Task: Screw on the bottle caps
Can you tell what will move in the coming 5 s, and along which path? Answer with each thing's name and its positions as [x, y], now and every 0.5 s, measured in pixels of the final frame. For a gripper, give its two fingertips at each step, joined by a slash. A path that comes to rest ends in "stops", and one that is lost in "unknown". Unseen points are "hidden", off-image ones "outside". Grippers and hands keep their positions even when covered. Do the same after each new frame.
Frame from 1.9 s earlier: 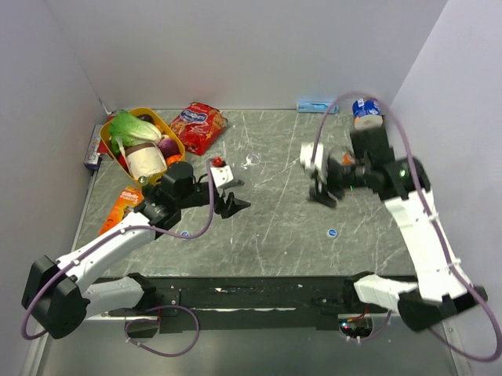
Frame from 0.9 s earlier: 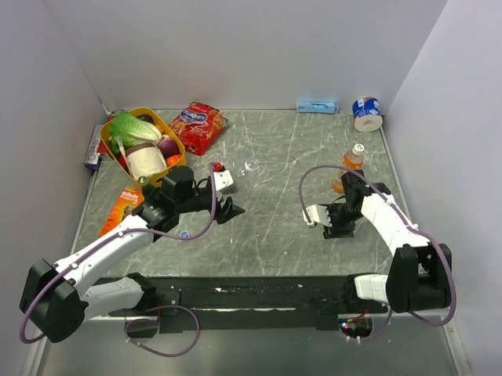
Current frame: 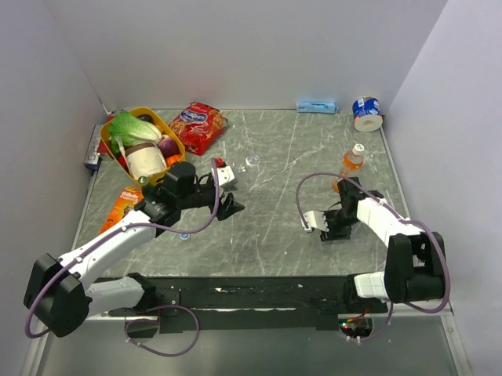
small clear plastic bottle: [237, 186] [236, 195] [234, 203] [232, 211] [231, 215] [229, 212] [227, 205] [226, 194] [228, 190] [231, 208] [231, 215]
blue and white bottle cap: hidden hidden hidden hidden hidden hidden [246, 183] [243, 174] [246, 168] [254, 196] [256, 208]
robot's left gripper: [237, 190]/[244, 207] [237, 190]/[244, 207] [237, 206]/[241, 225] [240, 211]/[241, 230] [239, 212]/[240, 231] [235, 208]/[238, 228] [234, 197]/[240, 216] [222, 183]/[234, 198] [220, 186]/[233, 200] [230, 204]/[237, 222] [234, 211]/[237, 230]
robot's right gripper: [332, 239]/[329, 227] [332, 239]/[330, 230] [310, 203]/[309, 195] [271, 211]/[268, 201] [264, 211]/[261, 201] [260, 209]/[257, 199] [251, 197]/[250, 186] [246, 175]/[250, 168] [241, 181]/[254, 163] [273, 194]/[274, 168] [270, 226]/[257, 203]

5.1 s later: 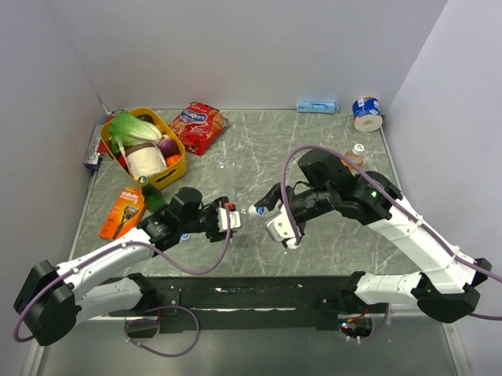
small clear plastic bottle: [231, 215] [230, 215] [228, 208] [228, 195] [232, 201] [234, 214] [234, 215] [234, 215] [233, 206] [232, 201] [233, 201]
blue and white bottle cap: [256, 210] [255, 210] [250, 197] [248, 177] [255, 189] [263, 213] [263, 215] [263, 215] hidden hidden [260, 197]
robot's left gripper: [234, 212]/[236, 231] [235, 210]/[237, 229] [231, 207]/[235, 226] [214, 199]/[224, 214] [226, 202]/[232, 220] [233, 208]/[233, 227] [232, 210]/[231, 230] [233, 209]/[231, 229] [220, 185]/[227, 203] [204, 171]/[215, 186] [229, 197]/[229, 217]
robot's right gripper: [268, 228]/[255, 206] [260, 219]/[252, 206] [254, 208]/[251, 200] [247, 183]/[251, 181] [270, 174]/[273, 161] [271, 211]/[265, 191] [271, 219]/[264, 204] [268, 223]/[261, 212] [255, 186]/[256, 177] [247, 162]/[256, 162] [281, 222]/[277, 188]

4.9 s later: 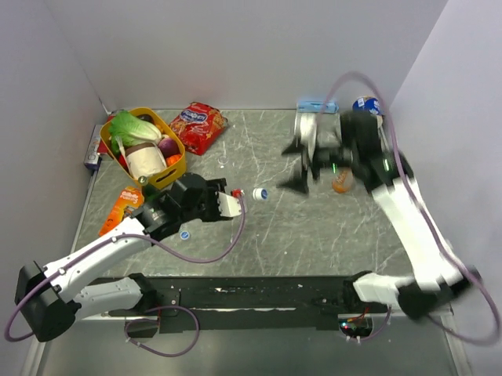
small clear plastic bottle: [232, 199] [234, 209] [235, 213] [232, 206] [230, 204] [230, 210] [229, 211] [229, 211] [228, 195] [226, 174] [236, 185]
blue and white bottle cap: [260, 193] [263, 208] [264, 214] hidden hidden [259, 207] [258, 210] [257, 210] [257, 194] [259, 173] [267, 185]
robot's left gripper: [220, 187]/[224, 206] [233, 207]/[230, 227] [233, 206]/[230, 226] [232, 204]/[230, 224] [224, 189]/[229, 208] [224, 205]/[225, 225] [227, 203]/[227, 223] [228, 202]/[228, 222] [213, 178]/[222, 196] [202, 158]/[207, 169] [214, 169]/[215, 184]
robot's right gripper: [276, 184]/[281, 155] [269, 215]/[263, 198] [268, 221]/[262, 208] [262, 217]/[261, 214] [246, 174]/[246, 174] [272, 220]/[265, 199] [267, 222]/[259, 206] [260, 215]/[255, 204] [250, 178]/[253, 170] [255, 174]/[259, 176] [290, 137]/[298, 132]

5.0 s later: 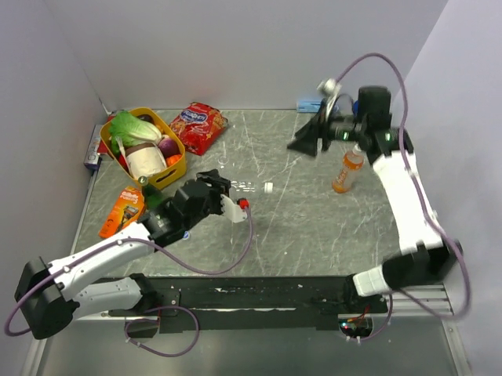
small clear plastic bottle: [238, 186] [238, 194] [239, 201] [235, 191] [227, 172] [227, 162] [236, 156] [257, 147] [284, 153] [295, 160] [297, 162]
blue and white bottle cap: [268, 187] [270, 193] [271, 200] [264, 184] [251, 155] [248, 141] [255, 134] [272, 126] hidden hidden hidden
robot's left gripper: [216, 172]/[218, 189] [223, 200]/[224, 220] [226, 196]/[227, 216] [219, 184]/[225, 203] [216, 176]/[227, 192] [221, 171]/[234, 186] [225, 172]/[241, 192] [205, 177]/[223, 201] [199, 176]/[218, 198] stops
robot's right gripper: [287, 148]/[294, 136] [278, 211]/[274, 188] [272, 208]/[269, 195] [260, 184]/[261, 174] [254, 166]/[259, 157] [245, 156]/[250, 146] [237, 142]/[240, 136] [275, 128]/[281, 122] [287, 135]/[294, 130] [292, 147]/[298, 142] [292, 148]/[302, 142]

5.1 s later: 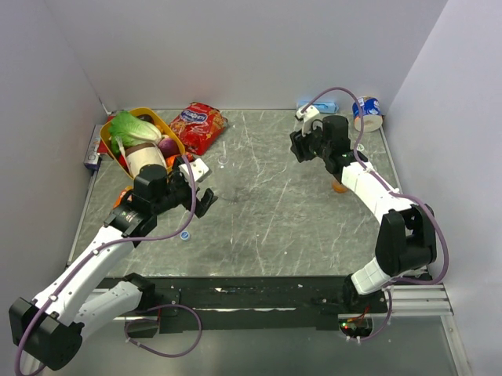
large clear plastic bottle: [227, 183] [227, 183] [227, 183] [227, 183] [227, 183] [224, 178] [209, 171] [204, 171] [189, 162] [163, 144] [136, 131]
robot's left gripper: [199, 176]/[217, 197] [200, 176]/[218, 197] [182, 166]/[204, 184] [153, 159]/[180, 173] [152, 162]/[178, 176] [179, 176]/[199, 195] [200, 174]/[216, 195] [206, 176]/[221, 198] [207, 179]/[216, 193] [172, 165]/[186, 175] [143, 139]/[161, 145]
robot's right gripper: [292, 148]/[303, 141] [289, 150]/[308, 139] [242, 150]/[257, 129] [220, 169]/[231, 150] [215, 167]/[222, 154] [218, 164]/[221, 157] [214, 152]/[217, 144] [210, 152]/[212, 144] [214, 162]/[218, 143] [227, 158]/[228, 140] [201, 228]/[197, 216]

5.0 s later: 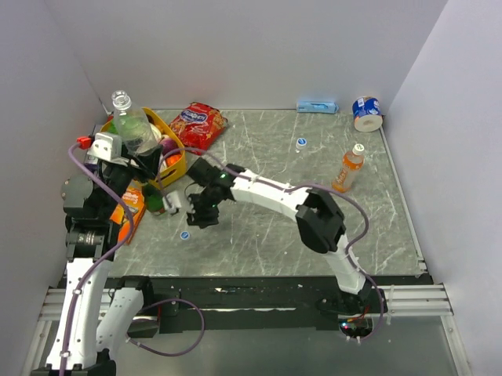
large clear plastic bottle: [136, 131] [133, 132] [135, 134] [137, 136] [139, 137] [141, 137] [149, 135] [191, 177] [216, 213] [221, 218] [220, 213]
blue and white bottle cap: [184, 235] hidden hidden hidden hidden hidden hidden [271, 196] [261, 207] [255, 215] [253, 210]
robot's left gripper: [143, 139]/[161, 145] [143, 140]/[161, 146] [145, 143]/[162, 149] [147, 145]/[164, 151] [148, 147]/[165, 153] [150, 148]/[167, 154] [154, 146]/[170, 152] [193, 168]/[202, 182] [225, 210]/[225, 229] [227, 207]/[228, 226] [228, 206]/[230, 224]
robot's right gripper: [201, 228]/[197, 216] [189, 238]/[181, 226] [186, 242]/[179, 232] [186, 241]/[181, 233] [187, 241]/[182, 234] [187, 241]/[183, 234] [193, 240]/[190, 234] [255, 197]/[255, 187] [262, 216]/[259, 206] [258, 222]/[253, 213] [254, 215]/[250, 206]

